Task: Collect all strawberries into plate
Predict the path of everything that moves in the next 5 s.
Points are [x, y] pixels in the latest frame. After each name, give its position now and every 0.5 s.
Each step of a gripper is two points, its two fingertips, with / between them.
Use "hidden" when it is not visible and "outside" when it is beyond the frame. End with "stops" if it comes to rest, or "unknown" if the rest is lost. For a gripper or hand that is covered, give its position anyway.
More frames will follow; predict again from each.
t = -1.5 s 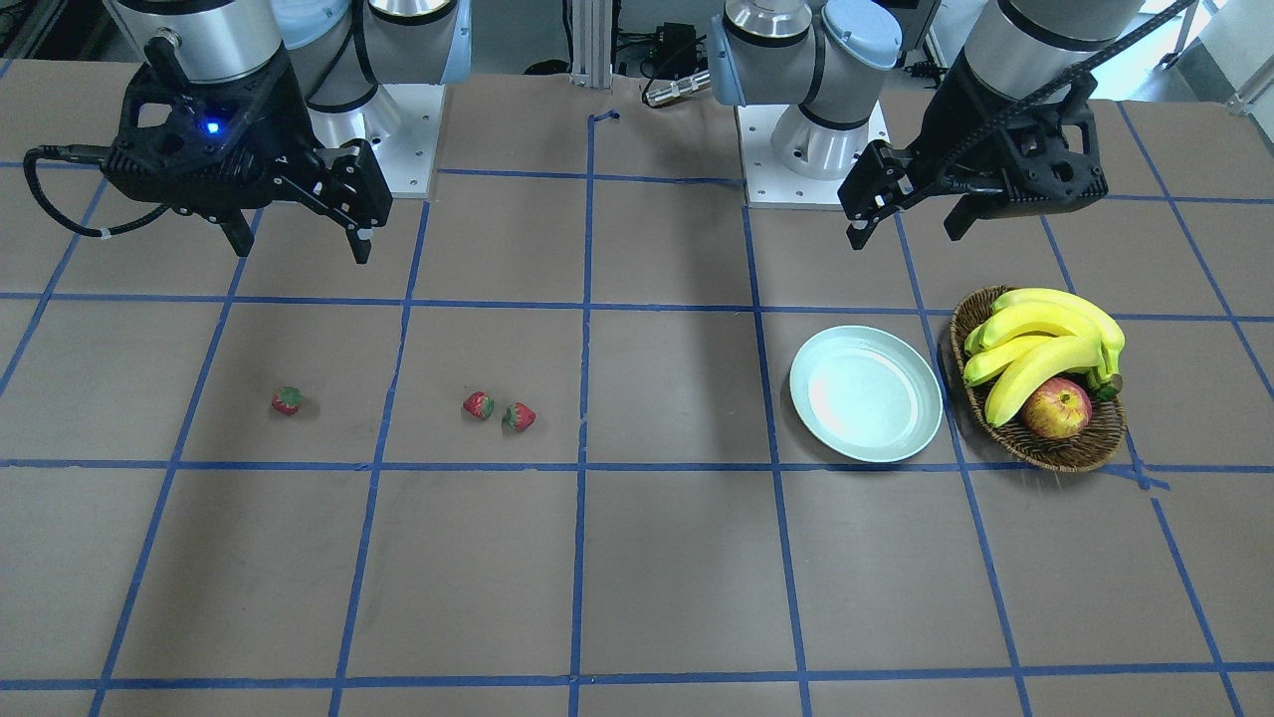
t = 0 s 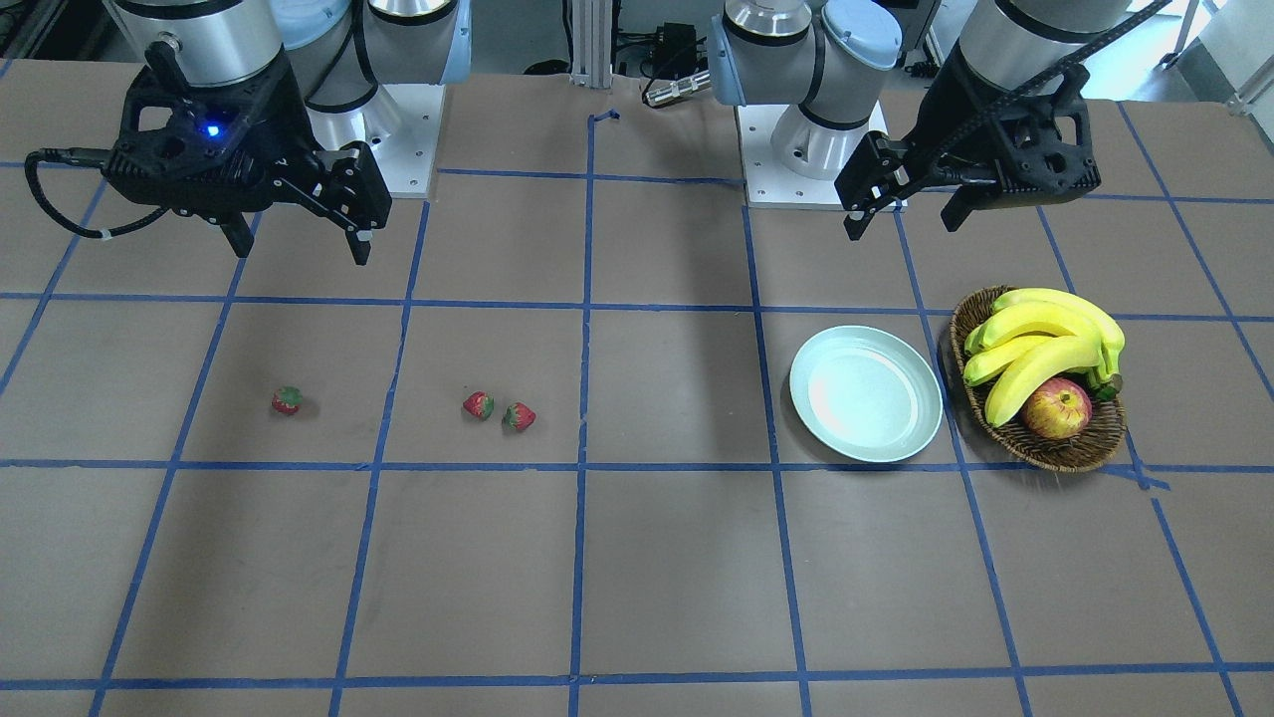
robot's right gripper: [360, 259]/[252, 252] [359, 255]/[252, 247] [366, 270]/[260, 263] [420, 324]/[323, 316] [499, 377]/[414, 372] [544, 408]/[471, 401] [558, 418]/[493, 412] [549, 416]/[502, 411] [540, 416]/[514, 413] [551, 418]/[526, 416] [628, 407]/[603, 405]

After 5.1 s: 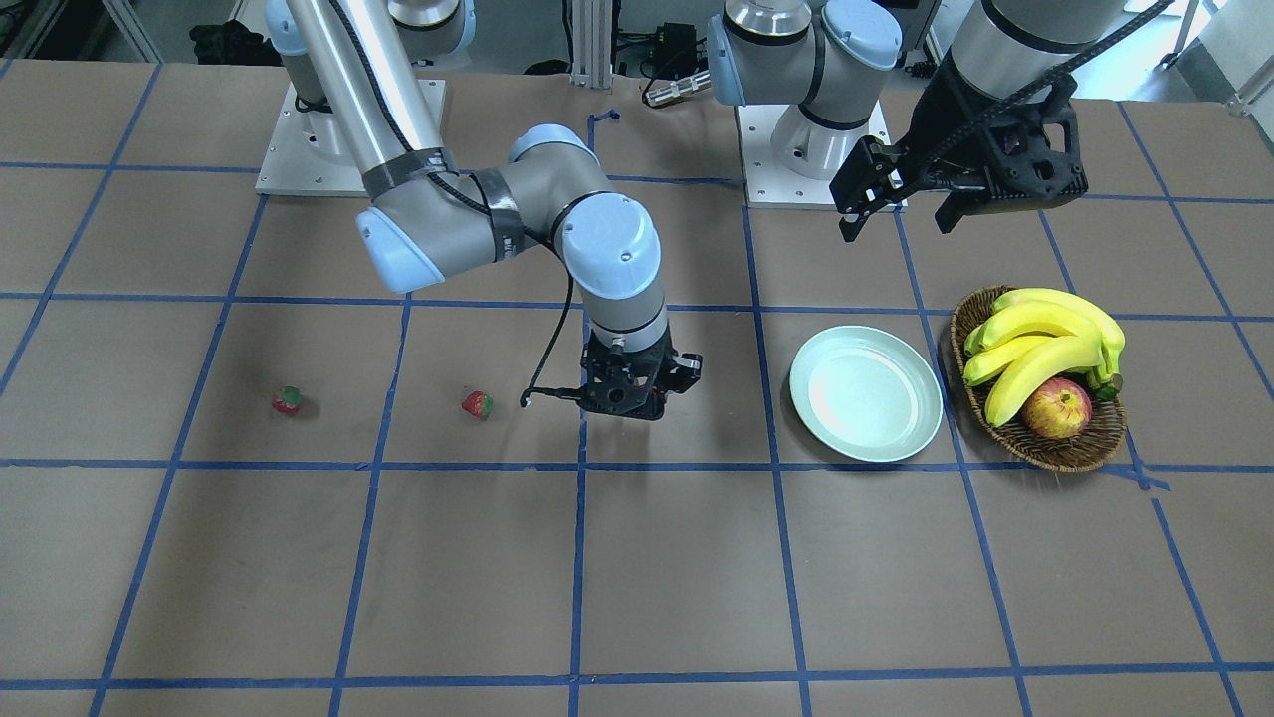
red strawberry: [478, 404] [478, 404] [478, 404] [478, 404] [478, 404] [478, 404] [478, 404] [537, 402] [599, 398] [651, 394] [649, 394]
robot's right gripper: [658, 397]/[633, 394] [708, 384]/[685, 380] [707, 381]/[660, 371] [613, 393]/[542, 382] [498, 398]/[427, 390] [512, 404]/[446, 400] [500, 406]/[465, 404] [520, 409]/[491, 407] [644, 394]/[615, 391] [668, 390]/[639, 386] [637, 378]/[569, 369]

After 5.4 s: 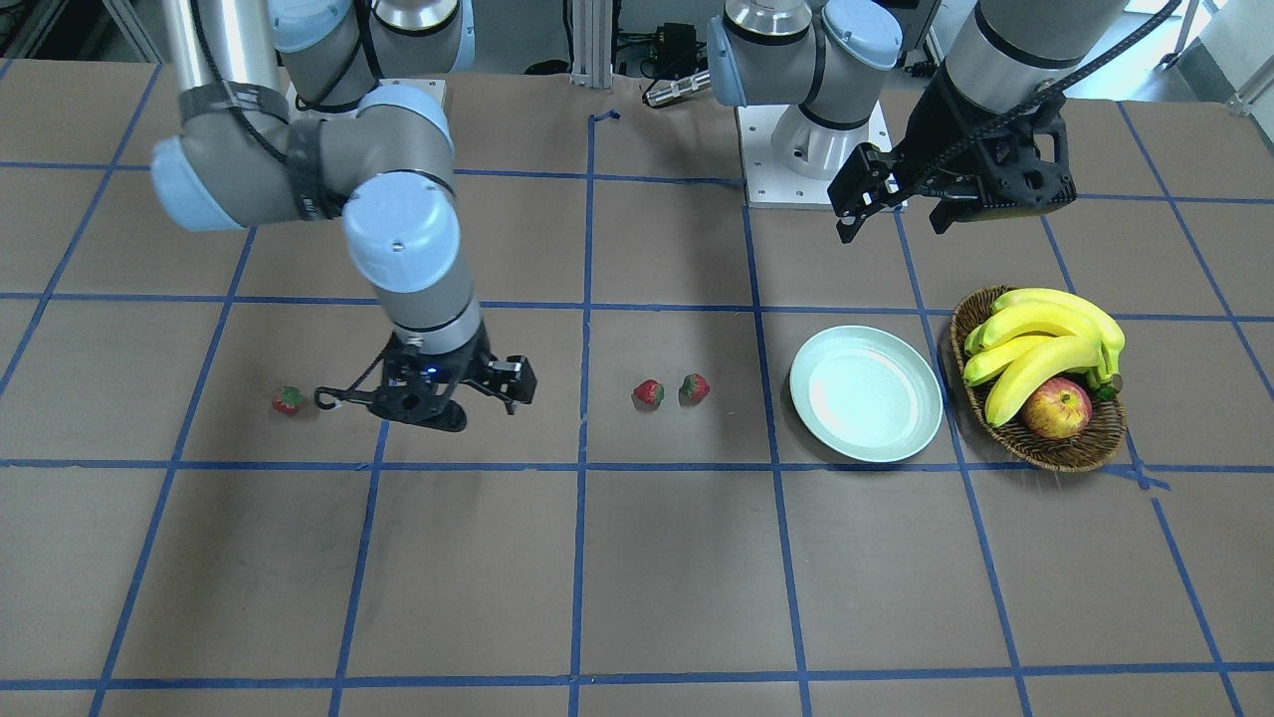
red strawberry: [287, 400] [287, 400] [287, 400] [287, 400] [288, 401] [289, 402] [290, 402] [394, 405] [511, 409] hidden hidden
robot's left gripper: [930, 228]/[846, 237] [930, 229]/[846, 238] [928, 230]/[844, 239] [925, 230]/[841, 239] [926, 234]/[842, 243] [926, 241]/[843, 250] [927, 242]/[843, 250] [929, 239]/[845, 247] [927, 240]/[843, 248] [926, 244]/[843, 252] [931, 257]/[847, 266]
robot's right gripper: [510, 406]/[437, 393] [357, 409]/[286, 398] [333, 403]/[272, 394] [338, 403]/[281, 393] [330, 410]/[271, 401] [325, 407]/[273, 398] [311, 405]/[285, 401] [331, 409]/[305, 404] [502, 412]/[477, 407] [648, 413]/[624, 407] [682, 400]/[652, 394]

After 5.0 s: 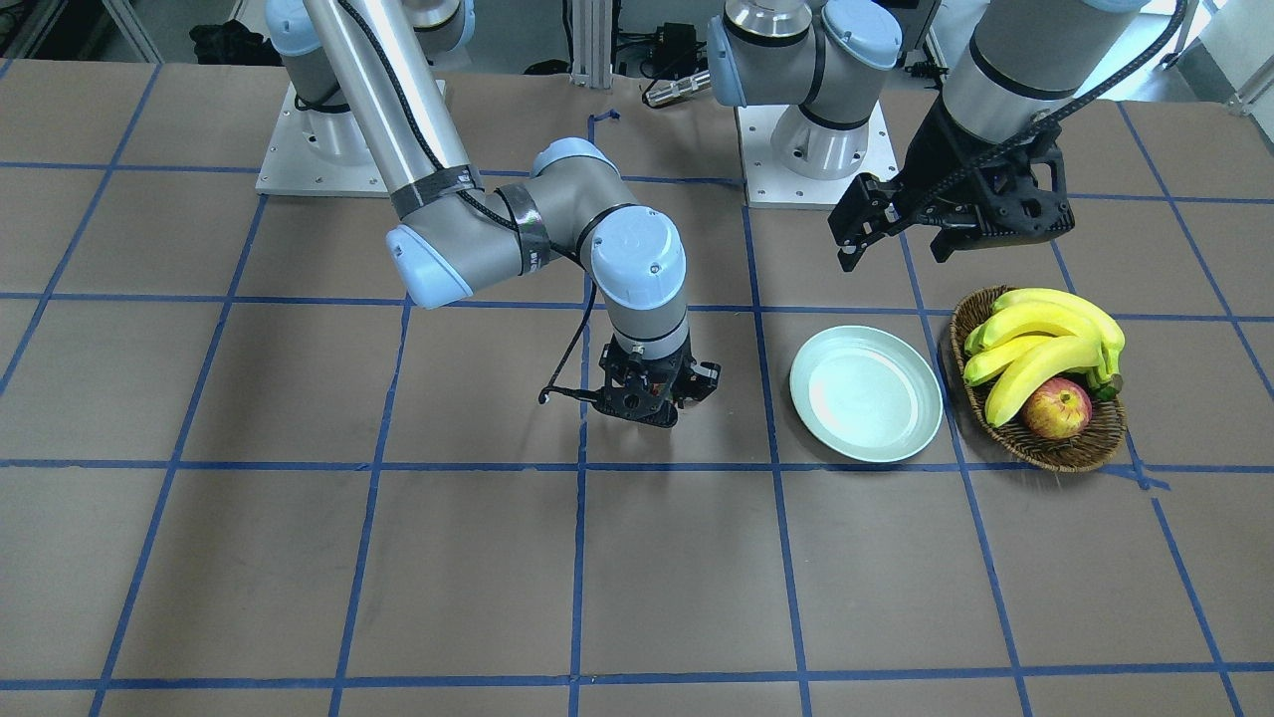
robot's left gripper: [931, 257]/[847, 266] [933, 256]/[848, 265] [938, 257]/[852, 265] [945, 247]/[858, 256] [921, 253]/[832, 259] [881, 265]/[796, 268] [783, 327]/[707, 321] [753, 354]/[684, 347] [744, 370]/[679, 364] [739, 374]/[677, 368] [730, 383]/[669, 376]
robot's right gripper: [682, 400]/[652, 393] [688, 391]/[637, 381] [610, 367]/[542, 354] [501, 325]/[413, 310] [370, 270]/[270, 256] [337, 224]/[231, 213] [352, 220]/[245, 214] stops

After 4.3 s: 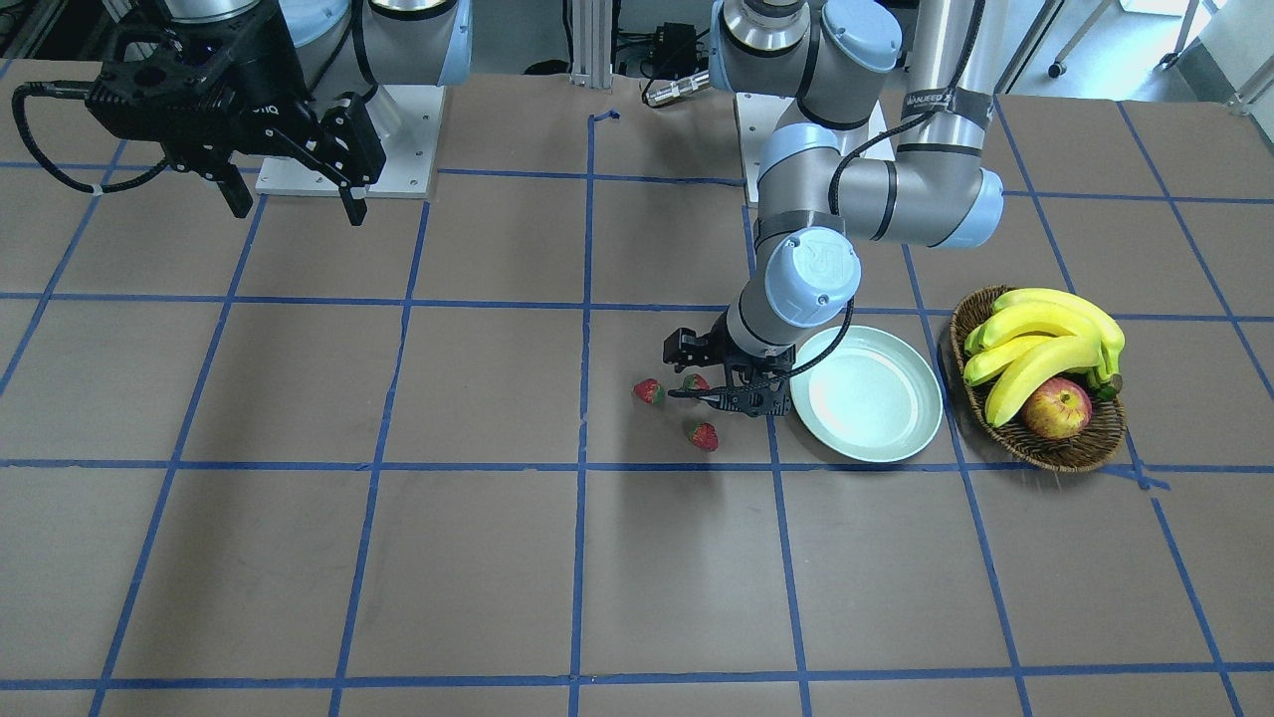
red strawberry: [693, 388] [695, 389] [697, 390] [702, 392] [716, 395] [802, 400] [855, 400] [906, 400] hidden hidden hidden
robot's left gripper: [742, 373]/[678, 366] [735, 380]/[672, 374] [724, 384]/[668, 378] [706, 386]/[681, 383] [714, 394]/[687, 391] [806, 394]/[778, 393] [903, 394]/[877, 395] [911, 392]/[886, 393] [921, 390]/[879, 393] [924, 414]/[857, 416] [845, 442]/[777, 449]

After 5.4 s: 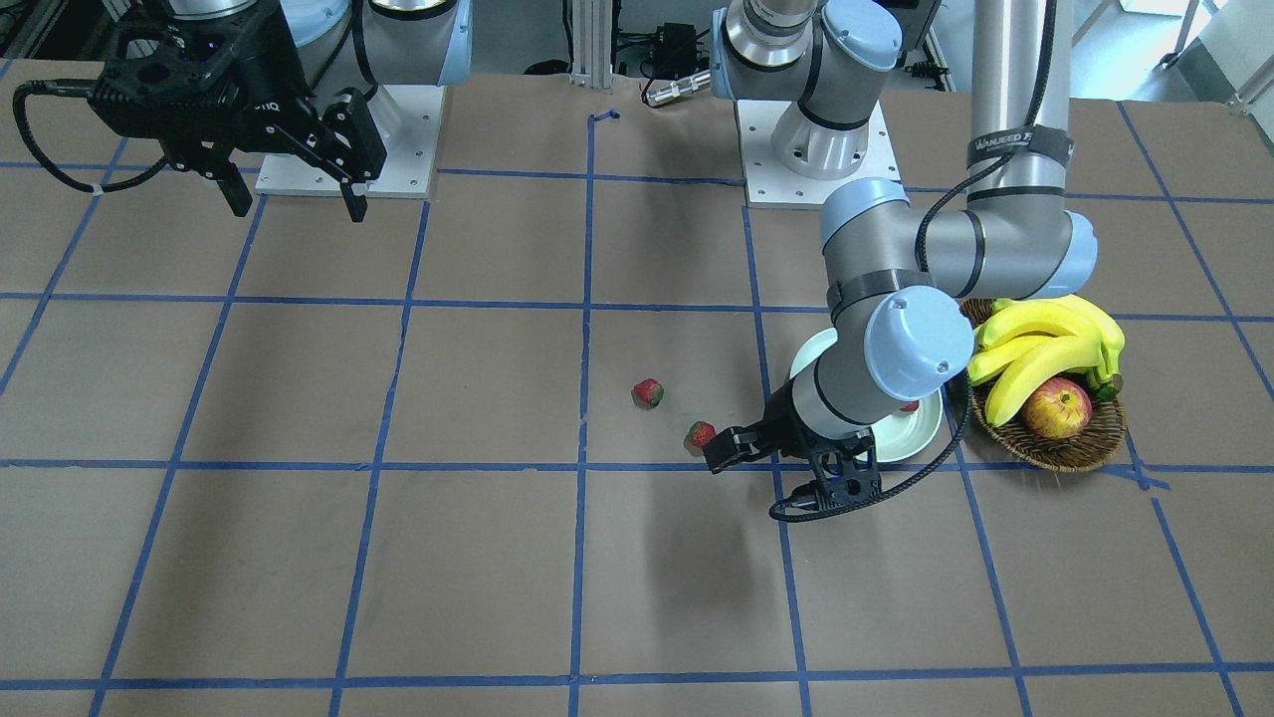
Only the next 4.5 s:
red strawberry: [701, 436] hidden hidden [711, 436] [748, 428] [804, 417] [860, 405] [882, 400] hidden hidden
robot's left gripper: [778, 450]/[715, 465] [738, 436]/[680, 460] [733, 418]/[678, 443] [718, 421]/[684, 437] [730, 434]/[710, 443] [820, 424]/[796, 432] [878, 396]/[855, 400] [883, 389]/[860, 392] [903, 383]/[842, 394] [831, 393]/[766, 407]

